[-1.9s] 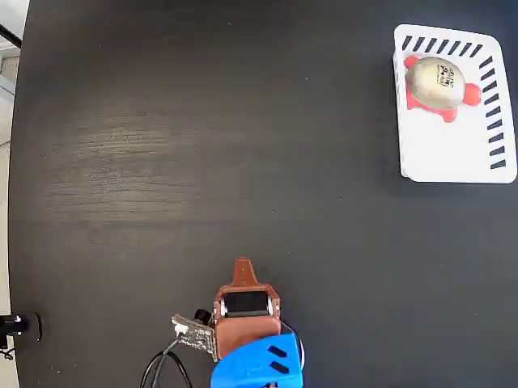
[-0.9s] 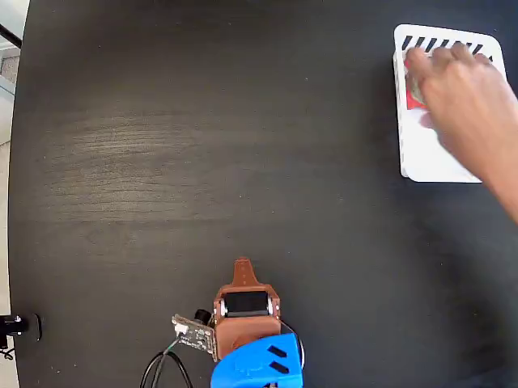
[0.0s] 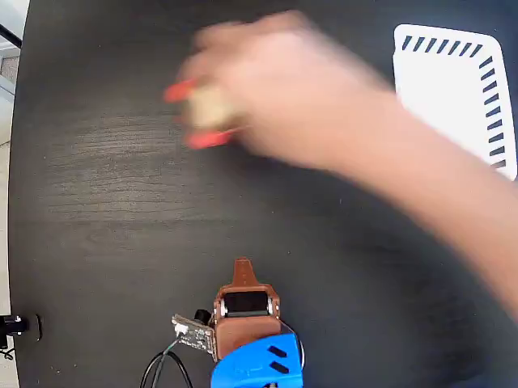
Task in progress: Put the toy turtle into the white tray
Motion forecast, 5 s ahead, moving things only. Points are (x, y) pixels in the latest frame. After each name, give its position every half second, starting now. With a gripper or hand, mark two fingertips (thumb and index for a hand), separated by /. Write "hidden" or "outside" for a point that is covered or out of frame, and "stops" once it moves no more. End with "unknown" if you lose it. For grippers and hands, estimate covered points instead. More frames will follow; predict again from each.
red toy turtle with gold shell: (217, 103) (156, 116) (119, 124) stops
human hand: (231, 129)/(185, 69) (162, 135)/(114, 90) (123, 136)/(74, 95) outside outside outside outside outside outside outside outside

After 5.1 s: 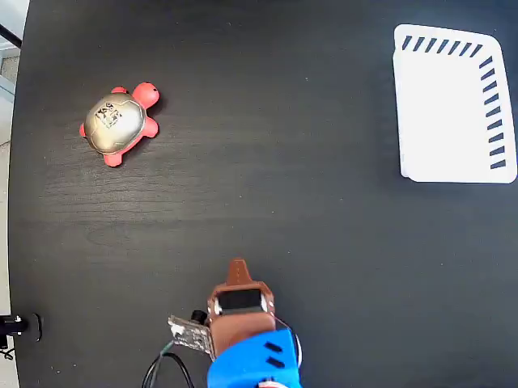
red toy turtle with gold shell: (119, 124) (119, 124) (119, 124) (119, 124) (119, 124) (119, 124) (119, 124) (117, 121) (119, 123) (117, 120) (165, 113)
brown robot gripper: (237, 259)/(238, 264) (207, 228)/(208, 235) (157, 185)/(161, 195) (114, 135)/(128, 160) (85, 88)/(122, 149) (76, 80)/(120, 147) (77, 82)/(122, 148) (83, 88)/(122, 147) (96, 102)/(123, 147) (98, 107)/(120, 145) (151, 102)/(167, 139)

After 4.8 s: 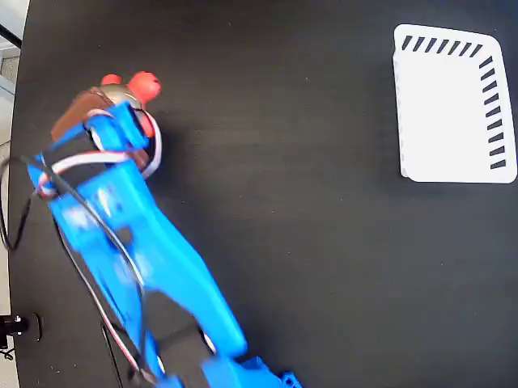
red toy turtle with gold shell: (114, 117) (242, 105) (371, 94) (400, 99) (429, 104) (452, 102) (450, 89) (444, 95) stops
brown robot gripper: (95, 106)/(117, 143) (235, 95)/(241, 133) (376, 84)/(364, 124) (409, 89)/(391, 127) (442, 94)/(417, 129) (473, 93)/(438, 132) (476, 79)/(435, 127) (398, 71)/(379, 106) (268, 99)/(266, 116) (219, 189)/(220, 197) (231, 244)/(231, 249)

